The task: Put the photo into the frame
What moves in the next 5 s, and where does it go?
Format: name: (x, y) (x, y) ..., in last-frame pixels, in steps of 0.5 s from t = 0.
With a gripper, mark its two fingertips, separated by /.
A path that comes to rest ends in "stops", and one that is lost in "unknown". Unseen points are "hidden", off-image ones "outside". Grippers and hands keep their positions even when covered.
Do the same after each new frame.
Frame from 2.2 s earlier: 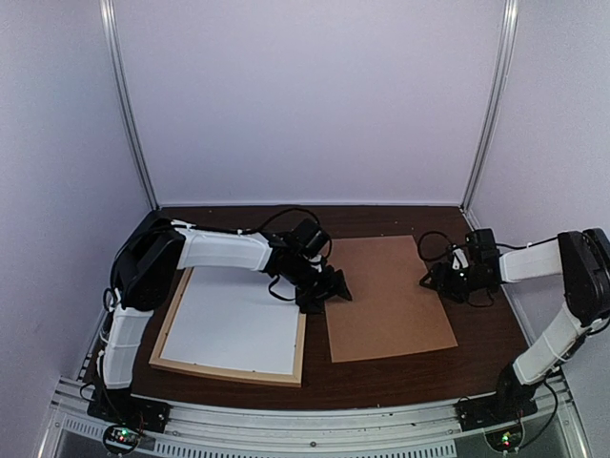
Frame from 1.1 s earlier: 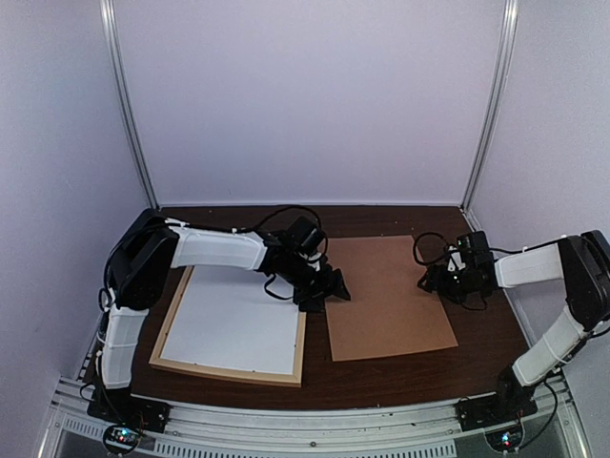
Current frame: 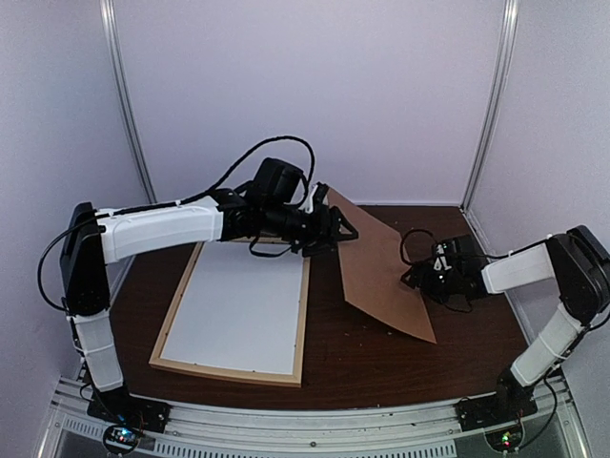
brown backing board: (376, 266) (376, 262) (340, 275) (342, 279) (335, 276) (318, 269) (299, 265) (285, 267) (271, 269) (266, 267) (259, 262)
wooden picture frame: (239, 309) (239, 309) (227, 317) (223, 317) (221, 317) (221, 317) (221, 317) (221, 317) (221, 317) (221, 317) (215, 318)
robot's left gripper: (340, 249)/(360, 238) (348, 228)/(367, 218) (369, 236)/(389, 231) (350, 265)/(374, 261) (333, 259)/(367, 260) (316, 240)/(355, 242) (295, 236)/(336, 241) (271, 234)/(298, 238) (257, 233)/(273, 235) (252, 230)/(258, 231) (249, 227)/(250, 227)
robot's right gripper: (398, 280)/(417, 292) (372, 266)/(386, 280) (336, 310)/(348, 323) (334, 322)/(348, 335) (332, 303)/(351, 312) (317, 296)/(338, 303) (299, 297)/(321, 301) (288, 303)/(310, 307) (289, 310)/(311, 312) (289, 312)/(312, 315) (309, 307)/(333, 310)

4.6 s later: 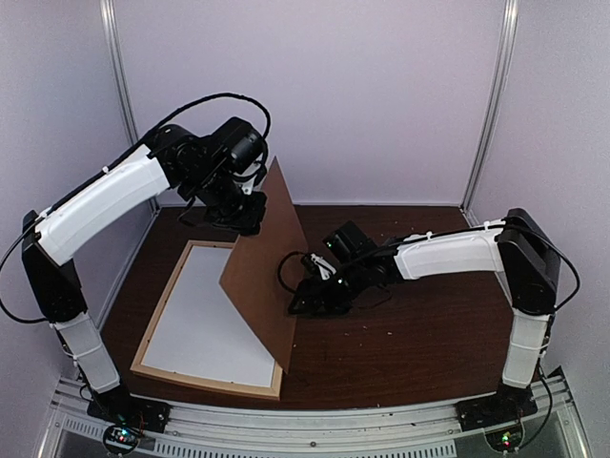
brown backing board: (266, 266) (257, 261) (218, 237) (178, 213) (169, 217) (175, 220) (194, 225) (223, 241) (252, 256) (260, 266) (265, 276)
wooden picture frame: (221, 317) (214, 318) (213, 318) (213, 318) (213, 318) (219, 318) (235, 320) (253, 320) (270, 321) stops
robot's left gripper: (253, 230)/(257, 230) (243, 223)/(245, 223) (185, 181)/(186, 181) (152, 179)/(153, 179) (154, 192)/(156, 192) (159, 194)/(160, 194) (180, 192)/(180, 192) (203, 213)/(204, 213) (212, 237)/(213, 236) (220, 244)/(220, 243) (224, 253)/(224, 252)
robot's right gripper: (289, 312)/(312, 315) (314, 299)/(338, 302) (320, 295)/(347, 295) (271, 312)/(301, 307) (267, 327)/(295, 319) (271, 323)/(296, 317) (302, 319)/(323, 317) (335, 317)/(356, 316) (353, 280)/(378, 282) (368, 295)/(394, 295) (371, 299)/(397, 299)

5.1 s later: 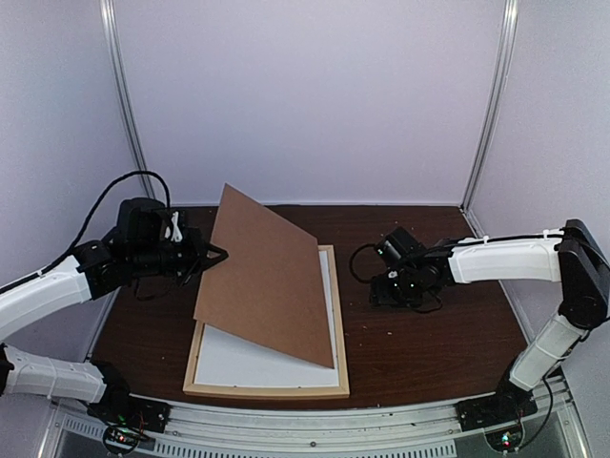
brown backing board: (266, 278) (269, 281) (272, 284) (271, 285) (270, 286) (269, 287) (268, 287) (268, 288) (268, 290) (268, 293) (274, 293)
robot's left gripper: (225, 254)/(225, 253) (228, 257)/(228, 256) (230, 259)/(231, 258) (227, 258)/(227, 258) (227, 259)/(227, 258) (229, 262)/(229, 262) (228, 262)/(228, 261) (228, 266)/(228, 265) (228, 268)/(229, 267) (228, 270)/(228, 269) (235, 271)/(235, 270)
robot's right gripper: (372, 299)/(397, 299) (371, 298)/(397, 299) (370, 300)/(396, 301) (368, 304)/(393, 305) (367, 306)/(392, 307) (366, 307)/(392, 308) (366, 310)/(392, 311) stops

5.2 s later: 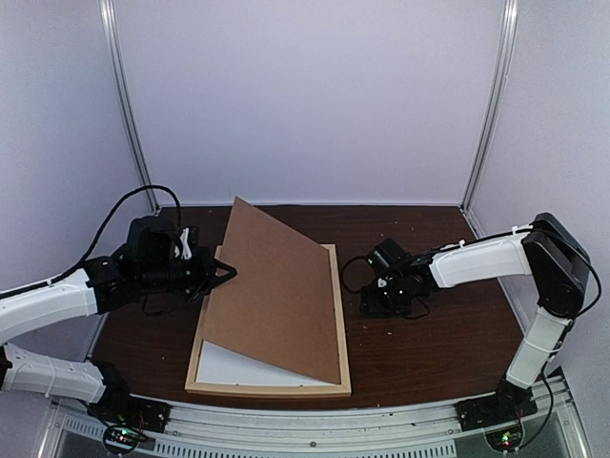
brown backing board: (275, 293) (275, 299) (274, 306) (274, 311) (274, 313) (274, 317) stops
robot's left gripper: (235, 273)/(235, 272) (229, 289)/(238, 281) (223, 311)/(240, 300) (221, 323)/(242, 314) (220, 323)/(244, 315) (209, 330)/(238, 323) (206, 329)/(236, 324) (202, 325)/(232, 322) (188, 305)/(220, 305) (196, 317)/(226, 314) (203, 332)/(231, 326)
robot's right gripper: (361, 310)/(387, 310) (359, 308)/(385, 309) (354, 305)/(379, 306) (351, 304)/(377, 305) (348, 302)/(373, 303) (348, 302)/(373, 303) (348, 302)/(373, 303) (348, 302)/(373, 303) (347, 303)/(373, 304) (344, 311)/(371, 310) (346, 316)/(374, 314)

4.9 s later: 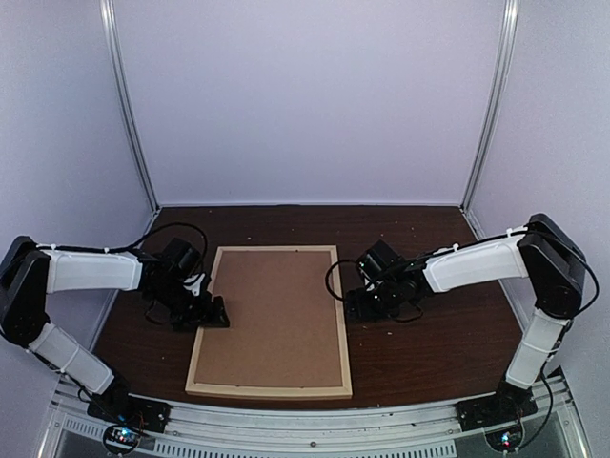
brown backing board: (272, 322) (290, 323) (296, 323) (296, 323) (296, 323) (296, 323) (296, 322) (300, 321) stops
wooden picture frame: (272, 322) (290, 323) (296, 323) (296, 323) (296, 323) (296, 323) (296, 323) (300, 322) stops
robot's left gripper: (202, 330)/(230, 324) (221, 342)/(248, 338) (202, 319)/(232, 318) (197, 314)/(227, 317) (197, 316)/(227, 320) (200, 318)/(229, 322) (202, 319)/(231, 322) (208, 320)/(237, 320) (202, 307)/(234, 306) (207, 308)/(238, 304) (217, 329)/(248, 326)
robot's right gripper: (345, 315)/(372, 313) (366, 313)/(394, 312) (366, 308)/(394, 306) (364, 307)/(392, 305) (363, 307)/(391, 305) (361, 310)/(389, 308) (351, 311)/(378, 312) (345, 310)/(371, 313) (348, 313)/(375, 314) (350, 319)/(377, 318) (357, 338)/(388, 331)

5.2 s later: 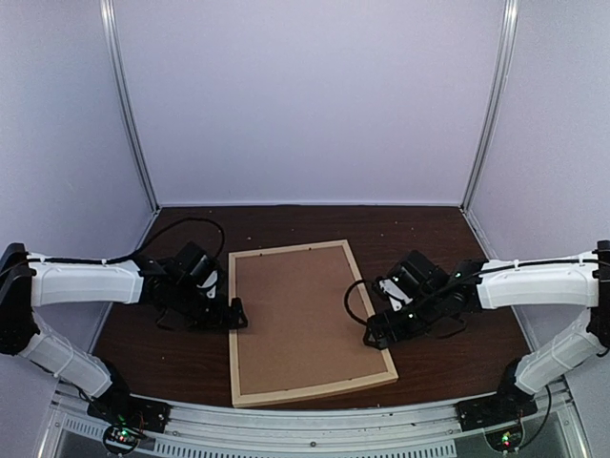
robot's left gripper: (214, 325)/(247, 323) (217, 315)/(251, 314) (218, 315)/(252, 313) (218, 314)/(251, 313) (217, 314)/(251, 313) (217, 314)/(251, 314) (217, 319)/(251, 319) (217, 325)/(249, 326) (218, 323)/(249, 326) (228, 326)/(254, 326) (240, 322)/(263, 324)
robot's right gripper: (364, 343)/(396, 333) (368, 374)/(398, 355) (367, 380)/(396, 360) (364, 378)/(393, 361) (363, 376)/(392, 361) (362, 374)/(391, 361) (362, 359)/(394, 348) (355, 344)/(387, 336) (355, 342)/(388, 335) (353, 327)/(383, 325) (363, 332)/(384, 332)

